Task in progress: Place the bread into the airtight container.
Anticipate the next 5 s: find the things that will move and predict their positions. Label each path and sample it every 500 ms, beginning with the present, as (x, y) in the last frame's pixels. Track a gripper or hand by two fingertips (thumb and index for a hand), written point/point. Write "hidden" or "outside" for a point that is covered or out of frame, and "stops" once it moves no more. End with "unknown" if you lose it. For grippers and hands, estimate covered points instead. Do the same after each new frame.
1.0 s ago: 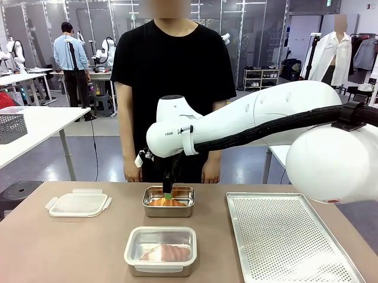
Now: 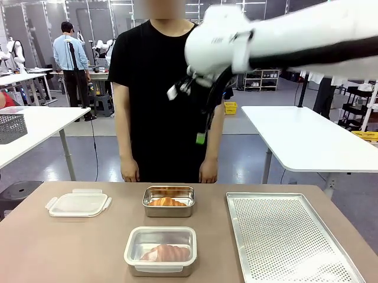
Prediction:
clear plastic lid with white rim: (79, 204) (79, 204) (79, 204) (124, 177) (162, 160) (166, 179) (169, 195) stops
human hand on the left: (138, 180)/(135, 183) (112, 171)/(112, 178) (60, 191)/(50, 199) (101, 169)/(98, 179) (135, 156)/(137, 167) (141, 175)/(137, 182) (146, 190)/(138, 195) (152, 191)/(143, 198) (167, 193)/(160, 211) (160, 189)/(144, 214) (153, 186)/(139, 205)
human hand on the right: (200, 181)/(203, 185) (168, 172)/(168, 179) (106, 185)/(108, 202) (150, 164)/(150, 179) (186, 151)/(187, 165) (191, 175)/(195, 184) (194, 195)/(201, 200) (189, 195)/(195, 202) (167, 196)/(173, 210) (178, 199)/(178, 212) (192, 189)/(192, 200)
robot's right gripper: (207, 130)/(200, 142) (264, 92)/(250, 102) (334, 57)/(310, 67) (374, 59)/(337, 65) outside/(360, 70) outside/(356, 69) stops

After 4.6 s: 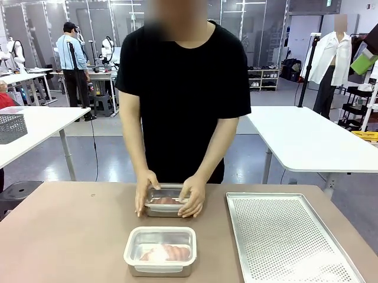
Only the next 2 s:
human hand on the left: (159, 188)/(141, 214) (151, 186)/(139, 203) (143, 183)/(136, 193) (149, 181)/(146, 186) (172, 179)/(168, 184)
human hand on the right: (180, 199)/(180, 212) (195, 187)/(195, 196) (210, 175)/(211, 181) (220, 172)/(223, 176) (224, 182)/(228, 186)

